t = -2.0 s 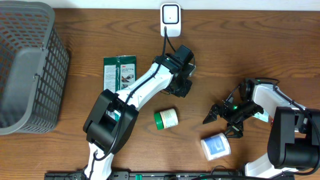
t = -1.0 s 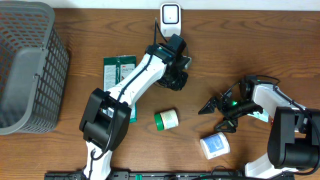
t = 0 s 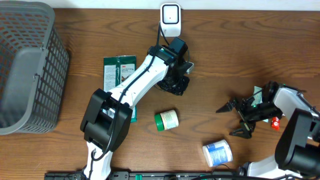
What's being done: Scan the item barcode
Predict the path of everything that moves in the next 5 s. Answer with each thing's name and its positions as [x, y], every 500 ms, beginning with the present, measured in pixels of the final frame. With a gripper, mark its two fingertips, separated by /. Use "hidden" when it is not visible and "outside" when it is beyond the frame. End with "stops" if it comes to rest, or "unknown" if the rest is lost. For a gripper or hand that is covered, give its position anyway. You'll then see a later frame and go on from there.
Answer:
white tub with blue label: [218, 153] [217, 151] [209, 149] [204, 147] [204, 143] [204, 141] [203, 152] [201, 155] [200, 153] [201, 156] [203, 159]
robot's left gripper: [181, 93]/[182, 94] [181, 93]/[182, 94] [181, 93]/[182, 94] [174, 90]/[175, 91] [166, 85]/[167, 85] [166, 84]/[167, 84] [166, 84]/[166, 84] [166, 84]/[166, 84] [164, 84]/[166, 84] [156, 79]/[158, 79] [146, 75]/[148, 75]
robot's right gripper: [218, 113]/[230, 133] [221, 132]/[232, 145] [210, 142]/[220, 159] [209, 121]/[214, 140] [210, 121]/[216, 139] [223, 126]/[223, 126] [204, 139]/[204, 139] [208, 133]/[208, 133] [205, 150]/[205, 150] [205, 163]/[205, 163] [207, 168]/[207, 168]

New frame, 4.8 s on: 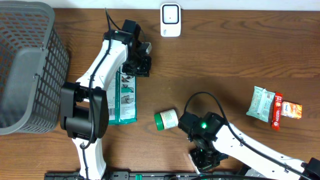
white tub with blue label: [203, 159] hidden [193, 141] [184, 120] [189, 121] [204, 128] [221, 137] [239, 148] [250, 154] stops
robot's right gripper: [206, 169]/[206, 169] [204, 169]/[204, 169] [197, 154]/[197, 154] [192, 123]/[192, 123] [181, 107]/[181, 107] [203, 113]/[203, 113] [211, 126]/[211, 126] [204, 119]/[204, 119] [248, 130]/[248, 130] [267, 150]/[267, 150] [260, 150]/[260, 150]

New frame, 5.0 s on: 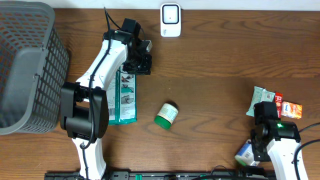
white tub with blue label: [250, 154] [251, 157] [251, 156] [251, 156] [251, 156] [250, 153] [242, 142] [234, 128] [227, 118] [225, 114] [225, 113]
robot's right gripper: [260, 150]/[260, 150] [235, 132]/[235, 132] [257, 156]/[257, 156] [266, 164]/[266, 164] [269, 157]/[269, 157] [266, 158]/[265, 160] [255, 156]/[255, 156] [255, 106]/[257, 108] [238, 113]/[240, 114] [232, 106]/[232, 106] [233, 109]/[233, 109]

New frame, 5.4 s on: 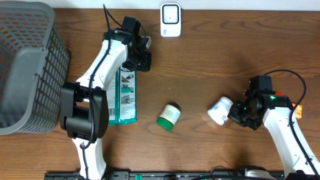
white tub with blue label: [221, 111] [214, 103] [210, 99] [209, 98] [211, 101] [214, 104] [218, 94] [223, 79] [220, 81] [216, 86] [212, 85]
robot's left gripper: [145, 68]/[149, 68] [145, 67]/[149, 68] [164, 57]/[165, 57] [185, 69]/[186, 69] [171, 68]/[175, 69] [166, 70]/[171, 71] [165, 69]/[170, 70] [137, 54]/[143, 54] [125, 52]/[131, 51] stops
robot's right gripper: [232, 118]/[232, 118] [228, 112]/[238, 118] [228, 90]/[249, 103] [220, 92]/[234, 108] [209, 88]/[223, 105] [210, 93]/[222, 108] [213, 87]/[225, 94] [213, 76]/[230, 76] [208, 82]/[225, 85] [207, 81]/[225, 82] [200, 77]/[224, 76]

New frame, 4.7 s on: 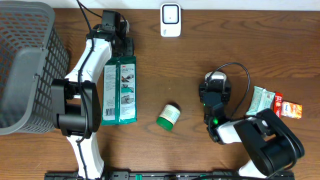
white tub with blue label: [215, 85] [210, 84] [210, 85] [210, 85] [210, 85] [210, 85] [210, 85] [210, 85] [210, 85] [210, 87] [202, 87]
robot's left gripper: [124, 50]/[132, 49] [124, 50]/[132, 49] [123, 50]/[134, 49] [115, 49]/[126, 47] [91, 56]/[107, 50] stops
robot's right gripper: [206, 79]/[223, 80] [195, 79]/[219, 76] [207, 85]/[234, 80] [218, 83]/[247, 78] [206, 96]/[230, 96] [204, 85]/[228, 82] [200, 87]/[221, 84] [201, 85]/[220, 82] [201, 87]/[219, 84] [201, 89]/[218, 87] [197, 87]/[212, 85]

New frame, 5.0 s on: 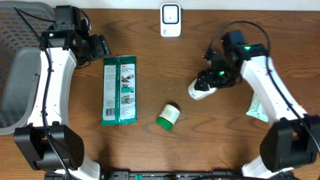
white tub with blue label: [202, 87] [201, 89] [200, 91] [199, 93] [198, 95] [197, 98] [195, 97] [195, 97] [199, 97] [204, 94] [209, 92]
robot's right gripper: [197, 87]/[212, 85] [201, 91]/[210, 84] [203, 97]/[207, 85] [203, 97]/[208, 84] [203, 96]/[209, 84] [204, 107]/[203, 91] [200, 103]/[198, 87] [200, 103]/[198, 87] [201, 99]/[202, 83] [207, 92]/[219, 83] [206, 95]/[220, 86]

